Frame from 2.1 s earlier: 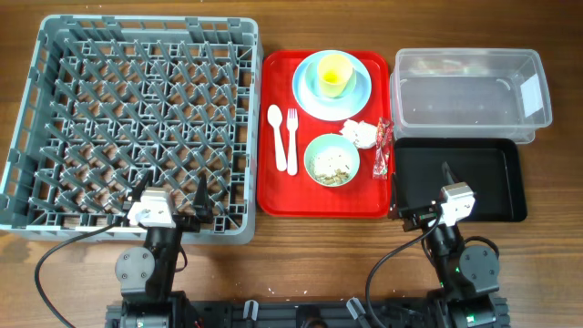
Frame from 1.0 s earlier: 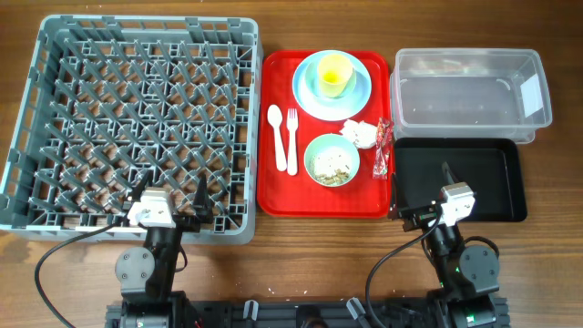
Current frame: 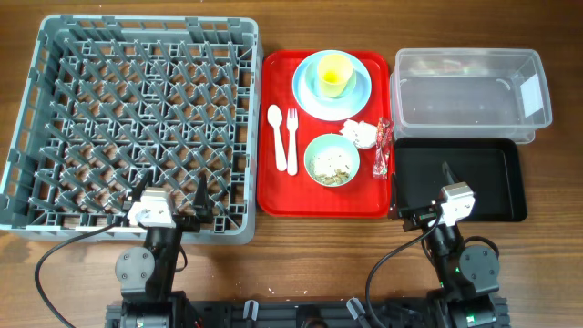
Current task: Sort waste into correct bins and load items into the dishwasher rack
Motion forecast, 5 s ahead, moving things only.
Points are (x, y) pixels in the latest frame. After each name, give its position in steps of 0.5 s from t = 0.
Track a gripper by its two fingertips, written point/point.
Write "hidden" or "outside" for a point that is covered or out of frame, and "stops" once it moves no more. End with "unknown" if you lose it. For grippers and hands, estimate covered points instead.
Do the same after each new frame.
white plastic fork: (292, 141) (292, 141) (292, 141) (292, 141) (292, 141) (284, 137) (275, 133) (265, 130) (248, 129) (231, 128) (231, 141)
robot's left gripper: (152, 172)/(201, 174) (152, 171)/(202, 174) (155, 163)/(206, 168) (252, 100)/(260, 98) (291, 111)/(302, 111) (291, 132)/(298, 132) (294, 136)/(294, 136) (253, 119)/(253, 119) (242, 127)/(242, 127) (229, 113)/(230, 113) (219, 107)/(238, 107)

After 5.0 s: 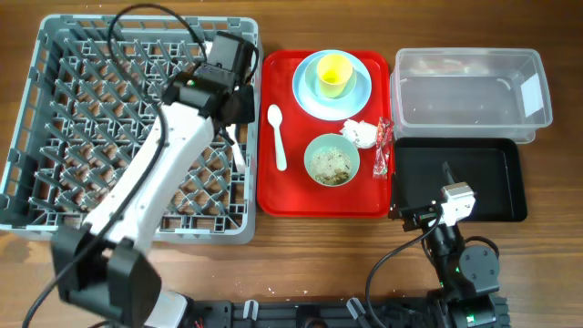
white plastic fork: (231, 141) (231, 141) (234, 131) hidden (235, 128) (235, 128) (235, 128) hidden (235, 128) stops
white plastic spoon: (277, 137) (277, 137) (277, 137) (277, 137) (277, 137) (277, 137) (286, 140) hidden (242, 152) stops
robot's left gripper: (219, 107)/(238, 107) (221, 110)/(237, 108) (221, 115)/(228, 113) (272, 111)/(291, 110) (298, 120)/(303, 120) (278, 134)/(290, 132) (289, 141)/(290, 140) (277, 105)/(278, 105) (232, 120)/(232, 120) (184, 110)/(232, 100) (88, 151)/(143, 119)

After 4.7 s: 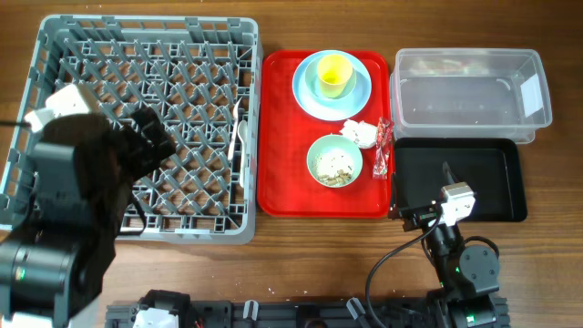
green bowl: (334, 161) (334, 161) (334, 161) (334, 161) (323, 161) (315, 162) stops
red wrapper: (383, 149) (383, 149) (383, 149) hidden hidden (383, 155) (390, 112) hidden hidden hidden hidden
robot's left gripper: (99, 142)/(154, 111) (88, 151)/(143, 119) stops
robot's right gripper: (394, 175)/(442, 164) (394, 175)/(442, 164) (405, 164)/(458, 152) (364, 149)/(367, 149) (352, 166)/(352, 166) (371, 146)/(379, 146) (380, 158)/(380, 158) (463, 89)/(464, 90) (401, 103)/(429, 114) (346, 136)/(367, 145) (436, 86)/(437, 86)

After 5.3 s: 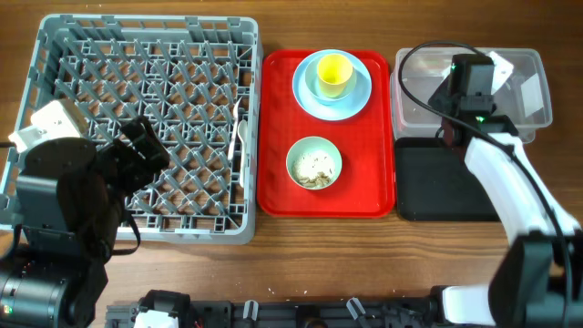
green bowl: (314, 162) (314, 162) (314, 162) (316, 162) (332, 162) (367, 158) (402, 155) (459, 167) (463, 165) (448, 159) (436, 163)
robot's right gripper: (451, 89)/(466, 99) (376, 138)/(404, 135) (294, 171)/(297, 170) (285, 181)/(300, 173) (318, 182)/(329, 177) (320, 169)/(333, 166) (345, 162)/(345, 162) (440, 153)/(440, 153) (465, 154)/(465, 154) stops

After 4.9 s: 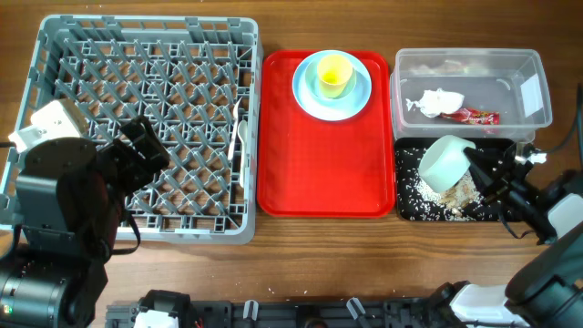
green bowl: (445, 163) (375, 166) (304, 168) (291, 171) stops
robot's left gripper: (88, 151)/(144, 120) (88, 151)/(144, 119) (88, 151)/(143, 120) (88, 151)/(143, 119) (88, 151)/(143, 120) (88, 151)/(143, 120) (88, 151)/(143, 120) (116, 144)/(169, 117) (241, 119)/(255, 115) (336, 110)/(336, 110) (331, 120)/(331, 120)
robot's right gripper: (464, 150)/(463, 151) (423, 133)/(423, 133) (309, 170)/(312, 169) (368, 162)/(413, 159) (469, 190)/(520, 207) (484, 205)/(534, 223) stops

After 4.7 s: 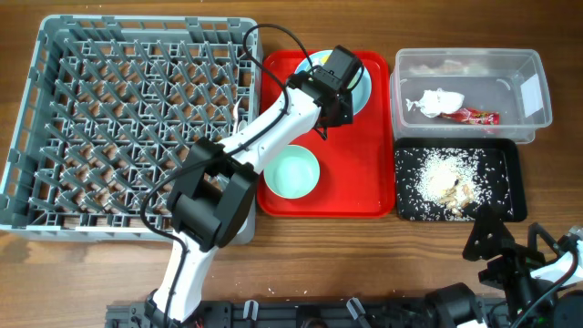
yellow cup: (334, 75) (333, 75) (333, 75) (336, 99) hidden hidden (283, 56) (254, 67) (223, 82) (210, 89) (217, 90)
light blue plate: (332, 86) (332, 86) (332, 86) (328, 109) stops
small light blue bowl: (331, 78) (331, 78) (331, 78) (330, 102) hidden (329, 102) stops
robot's left gripper: (336, 114)/(336, 114) (328, 123)/(328, 123) (330, 114)/(330, 114) (316, 122)/(317, 122) (351, 96)/(363, 99) (345, 108)/(349, 109) (324, 61)/(324, 61) (241, 47)/(241, 47) (217, 62)/(217, 62) (205, 67)/(205, 67) (220, 65)/(220, 65)

